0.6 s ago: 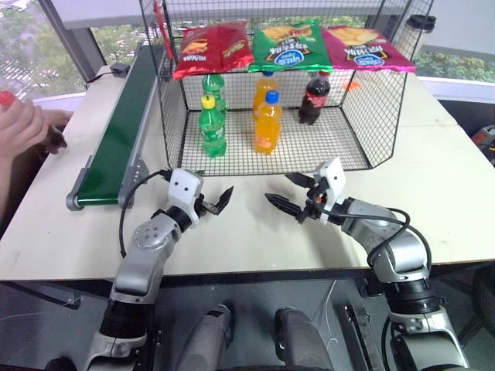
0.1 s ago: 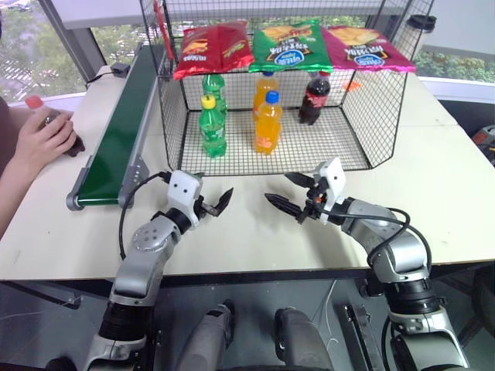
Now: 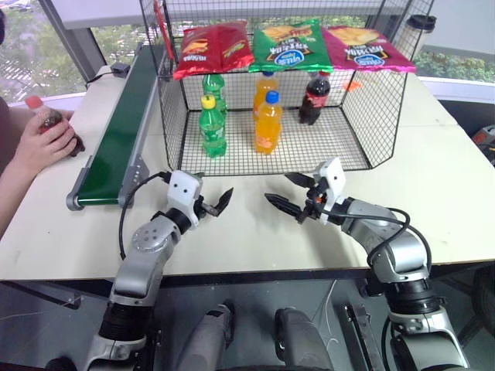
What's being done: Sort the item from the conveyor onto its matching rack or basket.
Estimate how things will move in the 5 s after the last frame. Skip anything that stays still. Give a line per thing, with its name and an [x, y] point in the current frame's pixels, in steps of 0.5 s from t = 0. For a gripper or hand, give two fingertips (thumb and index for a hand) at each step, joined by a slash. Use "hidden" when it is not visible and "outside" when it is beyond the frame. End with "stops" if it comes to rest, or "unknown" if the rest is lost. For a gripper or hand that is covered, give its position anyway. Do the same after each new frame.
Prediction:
cola bottle with red cap: [56, 128] [57, 128] [57, 128] [89, 53] [129, 61] [120, 78] [110, 99] [94, 128] [77, 155] [96, 148] [228, 180]
left gripper: [204, 172]/[234, 187] [204, 173]/[233, 188] [203, 174]/[233, 189] [203, 175]/[233, 189] [204, 174]/[233, 190] [163, 172]/[197, 184] [78, 172]/[123, 170] [68, 176]/[112, 173] [76, 165]/[118, 163] [107, 149]/[142, 151] [232, 185]/[252, 203]
right gripper: [264, 193]/[284, 175] [263, 194]/[283, 175] [263, 194]/[283, 175] [263, 195]/[282, 175] [262, 195]/[281, 175] [256, 195]/[274, 172] [244, 194]/[260, 167] [241, 195]/[256, 168] [241, 195]/[258, 167] [243, 189]/[259, 161] [244, 168]/[261, 138]
person's hand: [49, 111]/[66, 121] [52, 116]/[69, 129] [55, 122]/[73, 136] [94, 43]/[108, 59] [93, 80]/[103, 95] [22, 136]/[35, 149] outside outside outside outside outside

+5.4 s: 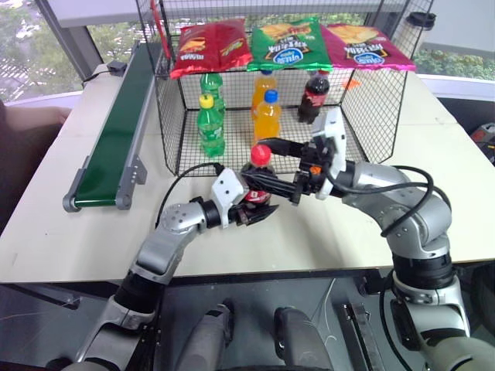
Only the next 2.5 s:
cola bottle with red cap: [258, 181] [262, 179] [260, 174] [308, 127] [320, 126] [322, 124]
left gripper: [261, 187]/[279, 205] [265, 186]/[284, 205] [251, 183]/[274, 209] [224, 181]/[250, 203] [219, 176]/[246, 196] [219, 175]/[247, 195]
right gripper: [241, 174]/[258, 141] [248, 163]/[262, 145] [247, 154]/[261, 138] [303, 101]/[317, 91] [315, 99]/[333, 90] [311, 92]/[341, 84]

